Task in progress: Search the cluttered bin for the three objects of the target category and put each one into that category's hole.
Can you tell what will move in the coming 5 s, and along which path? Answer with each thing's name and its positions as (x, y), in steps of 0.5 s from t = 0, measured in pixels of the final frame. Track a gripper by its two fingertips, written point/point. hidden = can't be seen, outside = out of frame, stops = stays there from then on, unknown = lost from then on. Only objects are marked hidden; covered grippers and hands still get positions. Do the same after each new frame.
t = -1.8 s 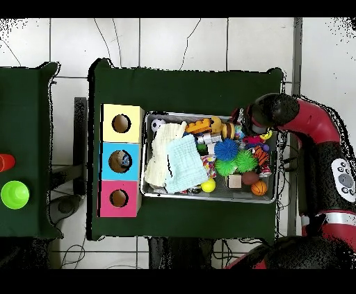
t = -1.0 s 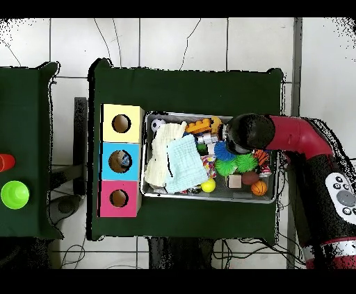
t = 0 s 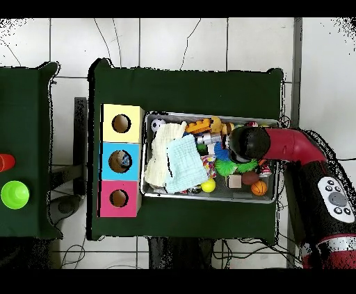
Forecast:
blue spiky ball: (225, 150) (225, 150) (225, 150) (226, 150) (230, 150) (231, 150) (231, 150) (232, 151) (234, 150) stops
toy hamburger: (228, 131) (228, 131) (228, 131) (229, 131) (234, 130) stops
gripper: (228, 142)/(239, 142) (227, 141)/(237, 141) (226, 141)/(236, 141) (226, 141)/(236, 141) (232, 142)/(242, 142) (233, 142)/(243, 143) (233, 142)/(243, 143) (238, 143)/(248, 144) (261, 143)/(271, 143) stops

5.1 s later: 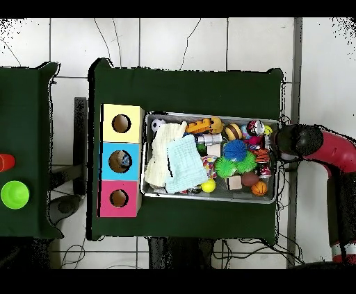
light blue cloth: (185, 164) (185, 164) (184, 165) (182, 166) (180, 167) (178, 167) (170, 167) (160, 168) (161, 171) (174, 174) (179, 175)
cream cloth: (165, 154) (165, 154) (164, 154) (163, 154) (161, 155) (161, 155) (159, 155) (157, 156) (157, 159) (161, 164) (163, 165)
blue spiky ball: (235, 150) (233, 150) (228, 149) (223, 151) (214, 153) (207, 154) (203, 155) (202, 156) (213, 157) (220, 155) (223, 154)
toy hamburger: (233, 132) (229, 132) (219, 131) (210, 130) (209, 130) (213, 130) (214, 130) (214, 130) (215, 130) (218, 131) (221, 131)
globe ball: (246, 132) (245, 132) (239, 131) (231, 131) (225, 131) (228, 132) (230, 132) (230, 132) (230, 132) (232, 132) (235, 133)
small soda can: (255, 128) (255, 128) (252, 130) (246, 131) (240, 131) (243, 131) (245, 131) (245, 131) (246, 131) (247, 132) (249, 132)
orange toy brick: (199, 126) (198, 126) (195, 125) (189, 125) (185, 124) stops
tan toy animal: (215, 124) (214, 124) (209, 122) (200, 120) (192, 119) stops
silver toy robot: (210, 139) (208, 139) (203, 141) (197, 143) (194, 142) (194, 141) (194, 141) (194, 142) (196, 142) (199, 142) (200, 142)
polka-dot pouch: (208, 166) (208, 166) (207, 166) (206, 167) (205, 170) hidden hidden hidden hidden hidden (207, 180)
plain yellow ball: (208, 185) (208, 185) (208, 185) (208, 186) (207, 186) (207, 186) hidden hidden hidden hidden (220, 186)
wooden cube: (214, 150) (212, 151) (208, 151) (205, 153) (200, 156) hidden hidden hidden (197, 157) (201, 156) hidden
striped toy tiger: (261, 156) (259, 159) hidden hidden (243, 146) (245, 147) stops
gripper: (262, 144)/(272, 144) (251, 149)/(260, 149) (237, 143)/(247, 143) (227, 139)/(237, 141) (210, 147)/(219, 152) (197, 151)/(206, 156) (182, 153)/(190, 159) (158, 156)/(166, 163) (163, 162)/(171, 168) (179, 167)/(186, 174) (182, 167)/(189, 172)

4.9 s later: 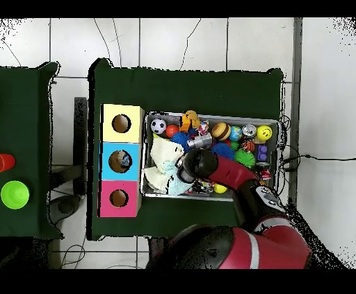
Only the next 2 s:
light blue cloth: (179, 175) (181, 175) (184, 176) (189, 178) (192, 178)
cream cloth: (163, 165) (164, 166) (166, 168) (168, 170) (170, 171)
polka-dot pouch: (206, 180) (210, 179) (213, 178) (216, 178) (218, 178)
gripper: (181, 167)/(189, 172) (182, 167)/(190, 172) (187, 167)/(196, 170) (189, 167)/(198, 169) (191, 168)/(200, 169)

